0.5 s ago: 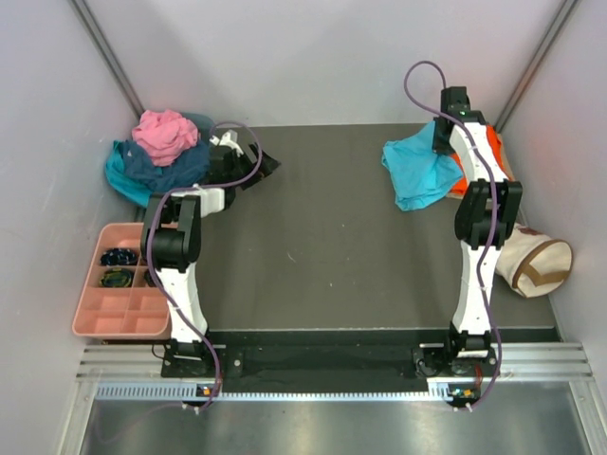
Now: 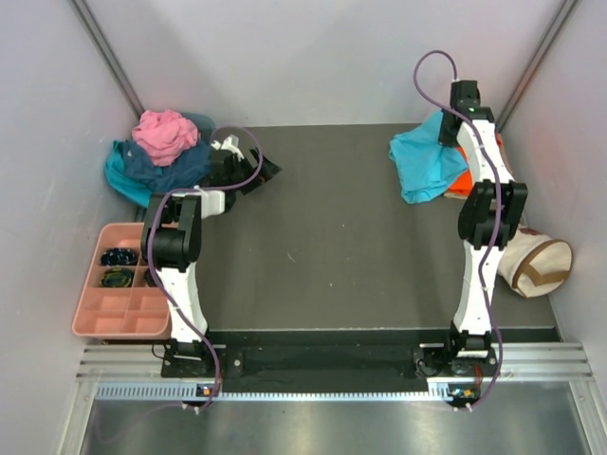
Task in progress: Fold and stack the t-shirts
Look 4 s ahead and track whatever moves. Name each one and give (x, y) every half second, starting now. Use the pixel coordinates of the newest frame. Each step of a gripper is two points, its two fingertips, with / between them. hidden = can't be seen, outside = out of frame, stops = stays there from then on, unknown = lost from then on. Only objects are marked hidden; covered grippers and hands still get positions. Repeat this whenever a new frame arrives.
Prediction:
turquoise t-shirt: (429, 160) (444, 149) (460, 138) (471, 141) (474, 150) (477, 159) stops
robot's left gripper: (262, 180)/(280, 168) (262, 181)/(280, 169) (262, 182)/(280, 170) (262, 184)/(280, 172) (262, 185)/(280, 173) (262, 185)/(280, 173) (249, 187)/(271, 176) (230, 227)/(258, 216) (201, 235)/(230, 222)
robot's right gripper: (448, 145)/(448, 145) (465, 133)/(465, 133) (472, 118)/(473, 118) (501, 131)/(501, 131) (503, 158)/(504, 158) (489, 159)/(520, 167) (447, 128)/(481, 139) (389, 218)/(423, 221) (383, 255)/(417, 257)

